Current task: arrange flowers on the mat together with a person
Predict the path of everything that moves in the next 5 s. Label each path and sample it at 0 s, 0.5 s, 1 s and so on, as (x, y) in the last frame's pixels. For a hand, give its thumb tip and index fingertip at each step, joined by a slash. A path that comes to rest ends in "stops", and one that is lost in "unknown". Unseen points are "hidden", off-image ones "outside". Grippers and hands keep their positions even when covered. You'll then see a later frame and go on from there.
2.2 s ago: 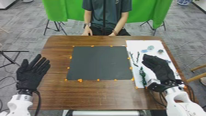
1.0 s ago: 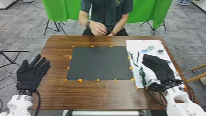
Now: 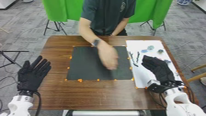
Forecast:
right black-gloved robot hand: (142, 63)/(144, 56) (142, 63)/(144, 56) (144, 63)/(145, 56) (157, 63)/(155, 56) (167, 71)/(174, 63) (171, 77)/(182, 73) (172, 82)/(180, 78) (171, 83)/(176, 79) (169, 79)/(174, 76) (167, 75)/(174, 73) (165, 75)/(173, 73)
human hand with watch on the left: (117, 58)/(116, 68) (89, 62)/(84, 69) (87, 29)/(83, 34) (83, 35)/(80, 38) (85, 36)/(83, 39) stops

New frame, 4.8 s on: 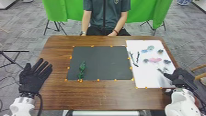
thin branching sprig with buds: (167, 75) (168, 75) (165, 74) (149, 63) (128, 60) (103, 63) (97, 71) (95, 73) stops
left black-gloved robot hand: (29, 63)/(42, 59) (30, 63)/(43, 59) (30, 64)/(43, 59) (30, 64)/(43, 59) (32, 63)/(45, 59) (34, 62)/(47, 58) (37, 61)/(50, 58) (38, 60)/(51, 57) (39, 61)/(51, 58) (37, 62)/(50, 58) (33, 63)/(46, 59)
right black-gloved robot hand: (164, 74)/(173, 73) (168, 75)/(173, 72) (166, 73)/(171, 70) (148, 62)/(152, 59) (127, 59)/(131, 56) (103, 62)/(108, 58) (95, 69)/(99, 65) (93, 72)/(97, 68) (93, 72)/(97, 67) (94, 68)/(99, 63) (105, 59)/(107, 54)

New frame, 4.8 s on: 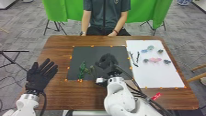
V-shaped dark green stem: (135, 59) hidden (135, 59) (135, 59) (128, 61) (118, 65) (116, 69) (115, 71) stops
left black-gloved robot hand: (36, 63)/(48, 59) (29, 63)/(42, 59) (24, 64)/(37, 59) (22, 64)/(36, 58) (23, 62)/(37, 57) (23, 60)/(37, 54) (22, 60)/(36, 54) (21, 60)/(35, 55) stops
right black-gloved robot hand: (95, 63)/(101, 58) (120, 53)/(117, 48) (147, 55)/(149, 49) (156, 56)/(160, 49) (153, 56)/(158, 49) (151, 55)/(156, 48) (151, 56)/(155, 48) (150, 57)/(154, 49) (149, 58)/(153, 50) (149, 59)/(149, 51) (147, 63)/(145, 54)
human hand with watch on the left: (85, 36)/(83, 39) (85, 36)/(83, 39) (87, 36)/(84, 39) (102, 32)/(101, 36) (114, 40)/(114, 45) (118, 59)/(117, 63) (107, 48)/(108, 52) (96, 41)/(96, 44) (85, 36)/(82, 38) (88, 36)/(85, 39) (88, 36)/(85, 39)

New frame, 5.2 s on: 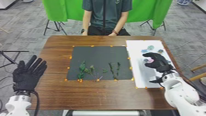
small round blue flower: (146, 61) (146, 61) hidden hidden hidden hidden hidden hidden hidden (79, 72) (79, 72)
left black-gloved robot hand: (22, 61)/(35, 56) (23, 62)/(36, 56) (24, 62)/(36, 57) (24, 62)/(37, 57) (25, 62)/(38, 58) (26, 63)/(39, 58) (31, 63)/(43, 58) (32, 60)/(44, 55) (31, 61)/(43, 56) (29, 63)/(41, 59) (26, 64)/(38, 59)
right black-gloved robot hand: (145, 64)/(143, 55) (145, 65)/(141, 57) (144, 66)/(143, 61) (146, 67)/(144, 64) (117, 65)/(114, 62) (88, 63)/(85, 60) (78, 67)/(74, 64) (77, 69)/(72, 65) (78, 63)/(76, 56) (79, 56)/(80, 46) (117, 43)/(115, 37)

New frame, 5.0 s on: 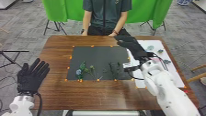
pink flower: (155, 60) hidden hidden hidden hidden (83, 59) stops
blue flower with dark leaves: (167, 62) (167, 62) hidden hidden hidden hidden hidden hidden hidden (165, 62) (149, 61)
left black-gloved robot hand: (26, 64)/(38, 59) (24, 64)/(38, 59) stops
right black-gloved robot hand: (117, 43)/(115, 37) (135, 52)/(137, 45) (144, 54)/(147, 47) (145, 55)/(149, 48) (147, 56)/(150, 48) (149, 57)/(152, 49) (153, 61)/(152, 53) (157, 65)/(159, 55) (165, 63)/(167, 54) (164, 65)/(164, 59) (150, 64)/(150, 59)
human hand with watch on the left: (87, 36)/(85, 39) (89, 35)/(86, 38) (111, 31)/(113, 34) (101, 40)/(101, 44) (90, 49)/(89, 53) (82, 48)/(80, 52) (86, 29)/(83, 32) (90, 35)/(87, 37) stops

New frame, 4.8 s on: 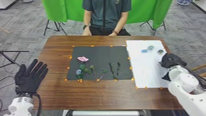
blue flower with dark leaves: (162, 63) (131, 59) (114, 63) (97, 66) (90, 69) stops
left black-gloved robot hand: (23, 65)/(36, 60) (23, 65)/(36, 60) (24, 65)/(37, 60) (26, 65)/(39, 60) (26, 65)/(39, 60) (25, 65)/(38, 60) (23, 66)/(36, 61) (21, 67)/(34, 62) stops
right black-gloved robot hand: (162, 65)/(163, 60) (133, 62)/(131, 58) (115, 64)/(113, 60) (98, 67)/(96, 62) (91, 69)/(88, 63) (91, 65)/(90, 59) (106, 56)/(103, 49) (133, 55)/(134, 46) (149, 56)/(153, 49) (147, 59)/(150, 53) (145, 60)/(148, 55)
human hand with watch on the left: (91, 35)/(87, 37) (91, 35)/(87, 37) (91, 35)/(87, 37) (91, 35)/(87, 37) (91, 35)/(87, 37) (91, 35)/(87, 37) (91, 35)/(87, 37) (91, 35)/(87, 37) (93, 35)/(89, 37) (115, 29)/(115, 34) (141, 47)/(144, 51)

